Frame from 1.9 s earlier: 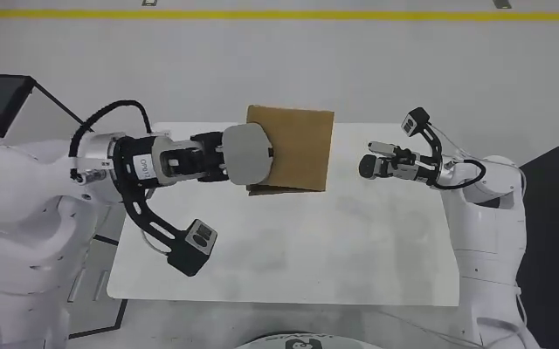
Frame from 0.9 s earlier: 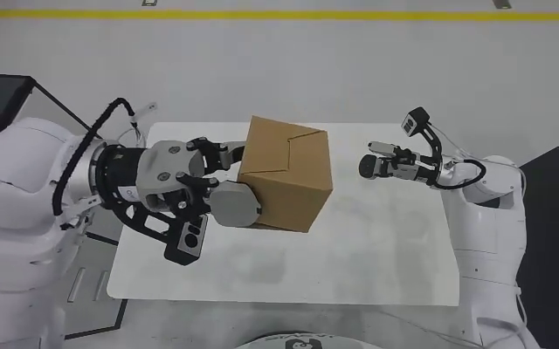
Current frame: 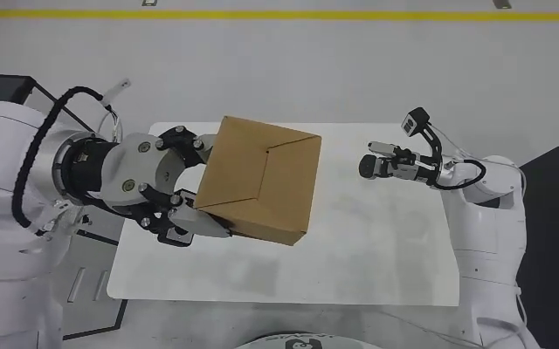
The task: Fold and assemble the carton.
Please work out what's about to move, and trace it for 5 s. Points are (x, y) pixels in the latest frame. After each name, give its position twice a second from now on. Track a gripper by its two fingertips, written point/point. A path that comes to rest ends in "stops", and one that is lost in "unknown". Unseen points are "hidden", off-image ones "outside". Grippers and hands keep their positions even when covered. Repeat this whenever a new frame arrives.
brown cardboard carton: (259, 180) (251, 163) (246, 142) (245, 123) (251, 117) (254, 114) (247, 111) (238, 110) (237, 124) (235, 140) (227, 147)
robot's left gripper: (232, 229)/(251, 148) (224, 166)/(249, 143) (219, 134)/(248, 139) (215, 126)/(248, 144) (224, 108)/(250, 137) (228, 98)/(255, 141) (223, 103)/(252, 145) (217, 103)/(249, 141) (220, 129)/(241, 148) (224, 138)/(226, 147) (223, 147)/(214, 155)

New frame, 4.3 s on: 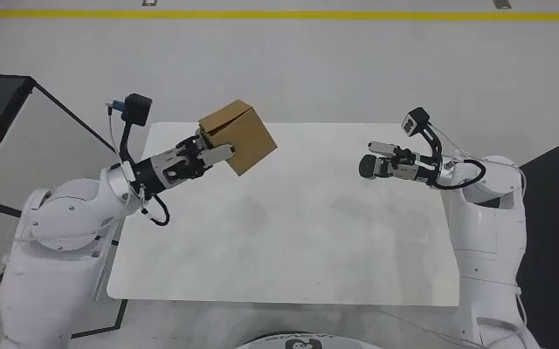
brown cardboard carton: (238, 137) (230, 144) (229, 146) (236, 145) (254, 152) (275, 165) (290, 181) (288, 195) (287, 201) stops
robot's left gripper: (224, 136)/(233, 148) (221, 142)/(215, 151) (225, 145)/(213, 155) (231, 142)/(217, 151) (249, 148)/(258, 177) (260, 157)/(266, 189) (282, 164)/(286, 194) (282, 178)/(285, 208) (279, 189)/(278, 218) stops

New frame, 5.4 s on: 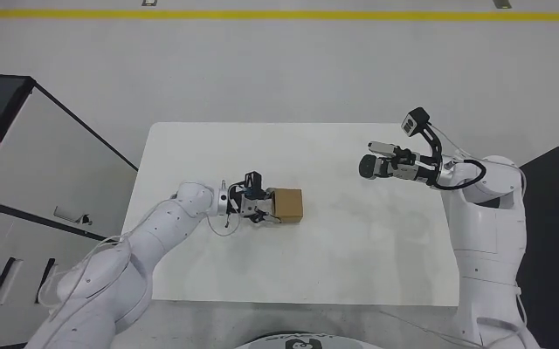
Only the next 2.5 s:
robot's left gripper: (280, 194)/(281, 219) (274, 188)/(275, 230) (261, 180)/(265, 226) (244, 168)/(250, 220) (206, 170)/(215, 230) (206, 170)/(215, 230)

